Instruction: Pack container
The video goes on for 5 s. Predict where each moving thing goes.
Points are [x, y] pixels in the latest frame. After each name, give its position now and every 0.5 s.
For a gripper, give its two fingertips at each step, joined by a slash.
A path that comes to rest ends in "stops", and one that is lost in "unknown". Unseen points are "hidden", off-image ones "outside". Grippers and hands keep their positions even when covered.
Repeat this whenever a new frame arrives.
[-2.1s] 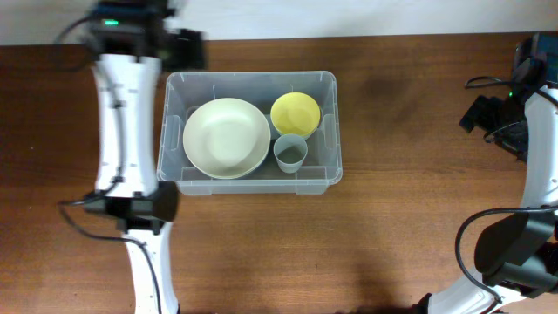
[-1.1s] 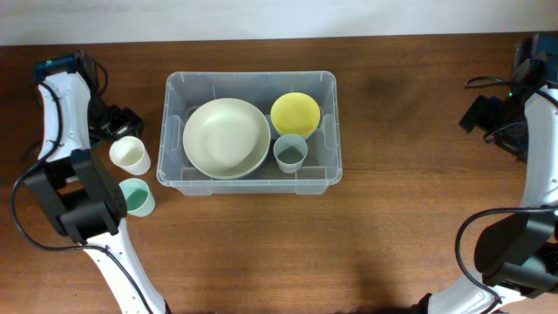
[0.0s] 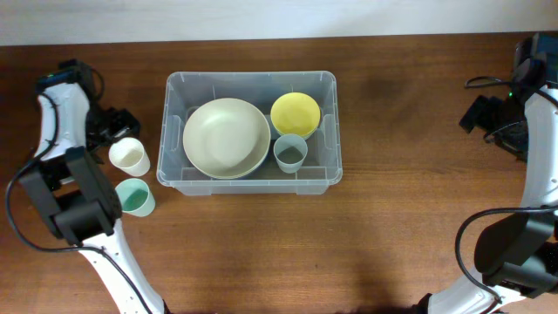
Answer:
cream plastic cup: [130, 157] [130, 157] [130, 157] [130, 157] [129, 157] [117, 157] [64, 122] [144, 124] [224, 125] [283, 128] [284, 132]
robot's left gripper: [102, 159]/[135, 135] [46, 139]/[84, 109] [53, 161]/[93, 130] [79, 177]/[115, 149] [91, 184]/[124, 157] [104, 166]/[105, 165] [43, 129]/[43, 129] [205, 77]/[205, 77] [280, 116]/[280, 116] [270, 120]/[270, 120] [274, 127]/[274, 127]

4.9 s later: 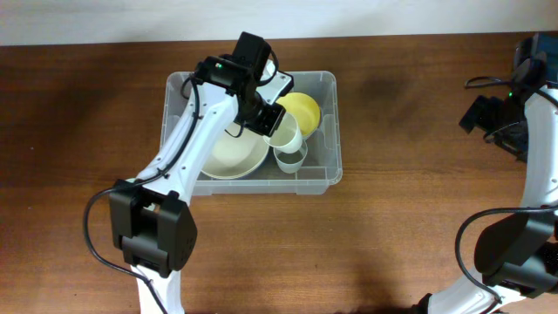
cream plastic cup: [283, 132] [285, 135] [287, 141] [289, 149] stops
mint green plastic cup: [134, 197] [134, 197] [134, 197] [134, 197] [134, 197] [134, 197] [134, 197] [134, 197] [134, 197] [133, 195] [93, 169]
robot's left gripper: [273, 127]/[273, 127] [275, 128]/[275, 128] [272, 129]/[276, 131] [256, 114]/[288, 131] [159, 104]/[207, 103] [64, 141]/[110, 107] [66, 209]/[95, 166] [88, 233]/[108, 192] [96, 229]/[120, 190] [112, 226]/[127, 203] [98, 200]/[98, 200]

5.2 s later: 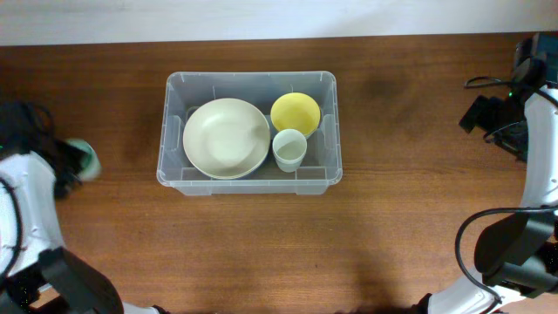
mint green plastic cup: [79, 160] [203, 51] [307, 111] [298, 126] [289, 142] stops
robot's left gripper: [65, 172]/[65, 172] [191, 57]/[191, 57] [293, 109]/[293, 109] [277, 124]/[277, 124] [267, 128]/[279, 131] [236, 109]/[277, 121] [131, 106]/[189, 102] [144, 152]/[197, 143] [159, 126]/[210, 128] [178, 121]/[224, 137] [149, 172]/[201, 180]

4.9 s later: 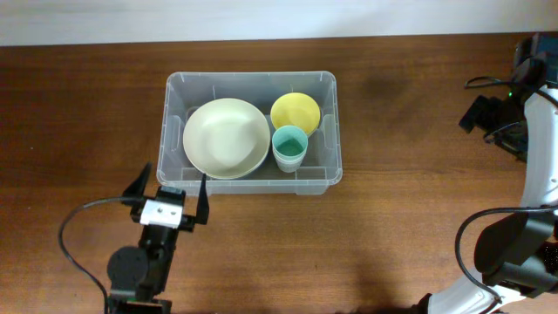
robot's left gripper: [150, 166]/[202, 176] [141, 186]/[193, 191] [145, 197]/[194, 201] stops
robot's right gripper: [472, 132]/[515, 157] [472, 132]/[515, 157] [472, 132]/[515, 157] [472, 132]/[515, 157] [472, 132]/[515, 157] [472, 132]/[515, 157] [488, 97]/[530, 127] [440, 136]/[483, 157] [429, 175]/[469, 190] [413, 180]/[456, 187] [398, 189]/[442, 192]

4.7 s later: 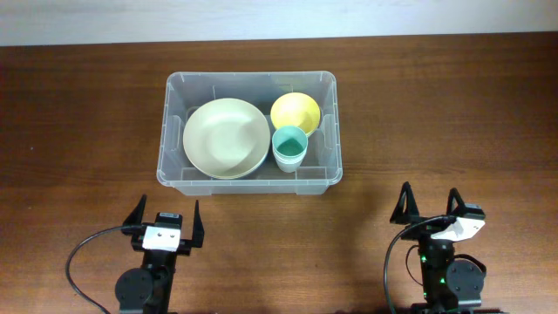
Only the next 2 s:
robot's right gripper: [405, 184]/[448, 190] [395, 190]/[440, 191] stops

